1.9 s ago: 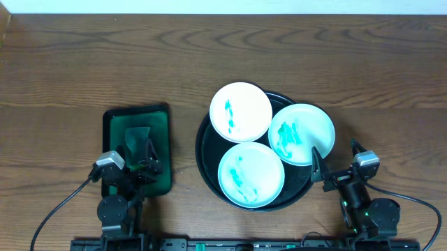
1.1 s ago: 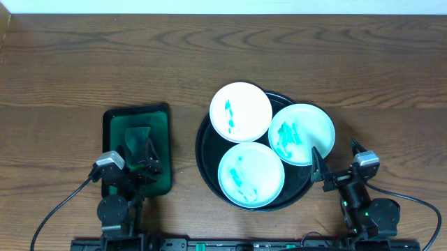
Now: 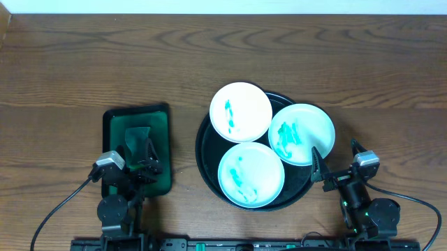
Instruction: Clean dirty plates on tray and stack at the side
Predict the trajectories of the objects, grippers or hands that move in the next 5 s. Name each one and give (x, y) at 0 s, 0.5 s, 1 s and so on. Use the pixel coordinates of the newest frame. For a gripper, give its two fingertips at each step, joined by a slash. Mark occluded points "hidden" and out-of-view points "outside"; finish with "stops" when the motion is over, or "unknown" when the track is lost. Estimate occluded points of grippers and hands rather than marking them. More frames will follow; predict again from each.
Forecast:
robot's left gripper: (122, 147)/(147, 139) (121, 146)/(150, 141) (125, 153)/(153, 147) (125, 152)/(153, 145) (125, 160)/(154, 151) (126, 166)/(155, 155) (136, 170)/(164, 159) (127, 167)/(156, 156) stops

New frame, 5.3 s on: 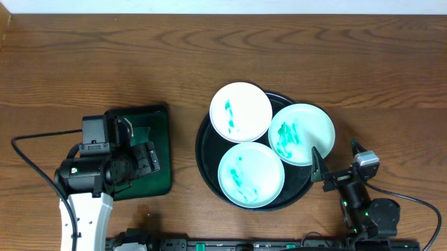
white plate: (241, 112) (241, 112) (241, 112) (241, 112) (241, 112) (241, 112) (241, 112) (240, 111) (236, 108) stops
mint green plate: (251, 175) (251, 175) (251, 175) (251, 175) (251, 175) (251, 175) (251, 175) (249, 174) (244, 171) (241, 169) (241, 169)
mint green plate: (302, 135) (302, 135) (302, 135) (302, 135) (302, 135) (302, 135) (302, 135) (300, 134) (296, 131) stops
round black tray: (258, 151) (258, 151) (258, 151) (258, 151) (258, 151) (258, 151) (258, 151) (256, 150) (252, 146) stops
robot's left gripper: (127, 167)/(156, 156) (127, 167)/(156, 156) (126, 165)/(156, 154) (126, 165)/(156, 154) (126, 165)/(156, 154) (126, 165)/(156, 154) (126, 165)/(156, 154) (126, 165)/(156, 154) (127, 165)/(155, 155) (136, 161)/(137, 160) (134, 154)/(152, 146)
robot's right gripper: (314, 147)/(349, 140) (308, 157)/(342, 147) (302, 147)/(333, 135) (297, 150)/(326, 152) (263, 167)/(292, 156) (264, 163)/(291, 159) (265, 187)/(287, 187) (266, 172)/(283, 173) (271, 169)/(272, 169) (271, 170)/(271, 170) (267, 170)/(272, 170)

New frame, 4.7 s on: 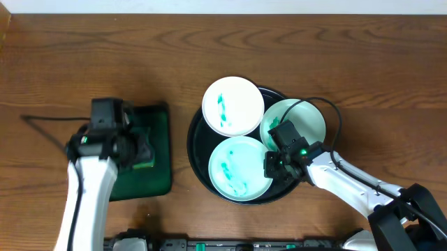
green and yellow sponge: (140, 148) (141, 150) (142, 151) (142, 151) (142, 151) (141, 149) (135, 139) (129, 128) (127, 118) stops
robot's left gripper: (128, 156)/(144, 149) (136, 154)/(154, 147) (133, 145)/(153, 139) (137, 144)/(138, 144) (124, 150)/(148, 141) (130, 145)/(151, 139) (139, 145)/(141, 144) (127, 134)/(129, 133) (123, 117)/(125, 116) stops

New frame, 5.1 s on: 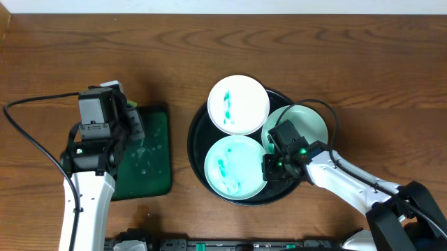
green and yellow sponge: (129, 117) (132, 124) (145, 151) (185, 149) (223, 161) (234, 173) (225, 163) (223, 163) (230, 172) (246, 181) (245, 165)
robot's left gripper: (126, 117)/(128, 117) (128, 123)/(130, 122) (146, 144)/(148, 143) (180, 143)/(181, 142) (241, 154)/(243, 154) (235, 166)/(237, 166) (219, 154)/(221, 154) (209, 156)/(211, 156) (235, 167)/(237, 167) (255, 175)/(257, 176) (243, 155)/(245, 155)

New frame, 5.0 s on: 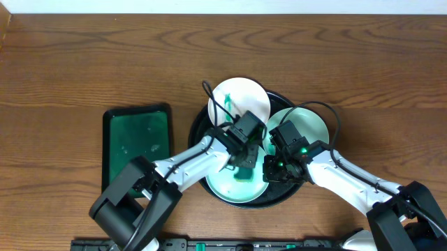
green and yellow sponge: (245, 165) (226, 160) (214, 168) (206, 175) (187, 167) (199, 154) (209, 144) (214, 153) (221, 162) (228, 172) (227, 182)
white plate: (240, 107) (240, 107) (237, 109) (230, 111) (226, 115) (226, 116) (226, 116) (223, 118) (218, 121) (212, 124) (212, 124)
mint green plate: (237, 171) (237, 170) (232, 172) (227, 174) (230, 179) (231, 181) (231, 181) (233, 181) (239, 182) (244, 183) (244, 183)
mint green plate: (296, 138) (296, 139) (292, 141) (286, 142) (284, 139) (284, 139) (284, 139) (283, 137) (281, 131) (278, 126) (278, 126)
round black tray: (250, 148) (250, 148) (247, 150) (243, 152) (240, 155) stops
robot's left gripper: (243, 155)/(245, 155) (218, 150)/(220, 150) (203, 165)/(205, 165) (197, 168)/(199, 168) (176, 160)/(178, 159) (196, 145)/(198, 145) (211, 129)/(214, 129) (209, 148)/(211, 149) (215, 152)/(217, 152) (231, 162)/(234, 163) (231, 174)/(233, 175)

